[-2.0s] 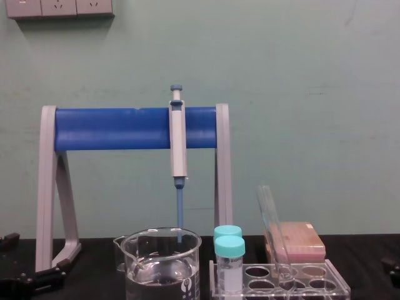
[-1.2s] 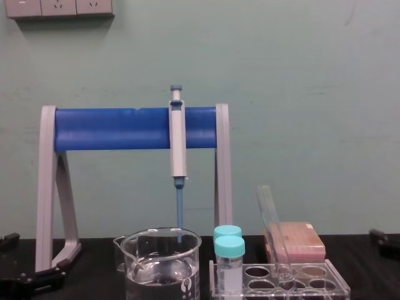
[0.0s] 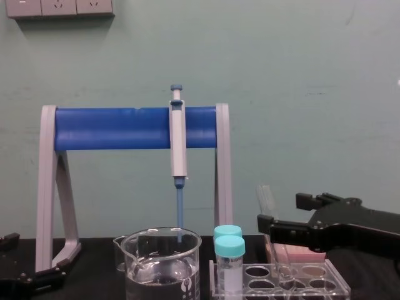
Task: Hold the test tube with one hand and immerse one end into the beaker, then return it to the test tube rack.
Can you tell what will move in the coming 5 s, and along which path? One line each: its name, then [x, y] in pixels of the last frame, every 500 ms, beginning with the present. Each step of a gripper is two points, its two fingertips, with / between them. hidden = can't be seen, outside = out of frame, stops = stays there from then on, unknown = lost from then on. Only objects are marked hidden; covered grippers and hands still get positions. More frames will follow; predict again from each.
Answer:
glass test tube: [279, 256] [279, 256] [279, 256] [279, 256] [279, 256] [281, 254] [283, 249] [286, 238] [286, 214] [292, 158] [302, 134]
right gripper: [261, 223]/[299, 201] [251, 231]/[288, 209] [248, 234]/[284, 212] [249, 233]/[283, 212] [258, 227]/[276, 216] [262, 226]/[273, 218] [264, 217]/[275, 209] [270, 203]/[282, 197] [271, 179]/[284, 173] [280, 125]/[293, 120] [291, 100]/[304, 95]

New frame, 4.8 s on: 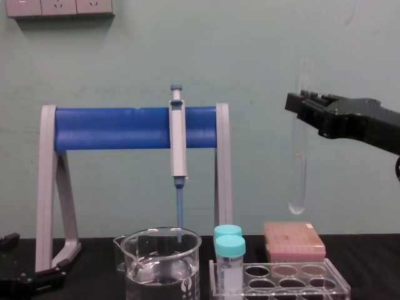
glass test tube: [301, 136] [304, 131] [301, 136] [266, 128] [231, 120] [189, 148] [155, 176] [154, 204] [156, 219] [159, 221] [160, 222]
right gripper: [289, 102]/[302, 97] [293, 97]/[307, 92] [290, 102]/[303, 97] [256, 93]/[269, 88] [222, 84]/[235, 79] [178, 112]/[192, 108] [143, 141]/[156, 137] [141, 166]/[153, 161] [143, 181]/[154, 175] [145, 184]/[157, 179] [146, 185]/[158, 180]

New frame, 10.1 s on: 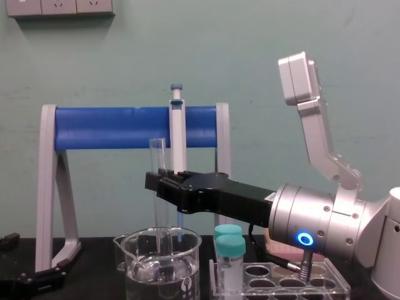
glass test tube: [162, 218] [162, 217] [198, 133] [250, 103] [299, 158] [302, 198] [296, 204] [291, 212] [287, 222] [286, 235] [287, 243]
right gripper: [149, 181]/[161, 176] [148, 179]/[161, 174] [186, 97]/[199, 92] [238, 67]/[252, 62] [285, 122]/[299, 116] [288, 161]/[302, 155] [284, 168]/[298, 162] [279, 176]/[293, 170] [273, 187]/[286, 181] [271, 200]/[283, 193] [272, 209]/[285, 203]

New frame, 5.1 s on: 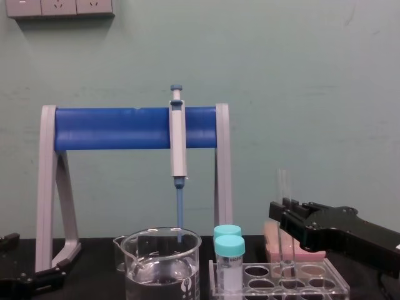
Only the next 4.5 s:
glass test tube: [288, 244] [284, 251] [283, 253] [283, 254] stops
right gripper: [273, 211]/[285, 204] [269, 217]/[281, 211] [268, 221]/[281, 214] [264, 221]/[283, 212] [258, 223]/[289, 210] [256, 221]/[294, 207] [316, 178]/[353, 167] [365, 200]/[399, 187] [363, 223]/[399, 209] [362, 231]/[399, 217]

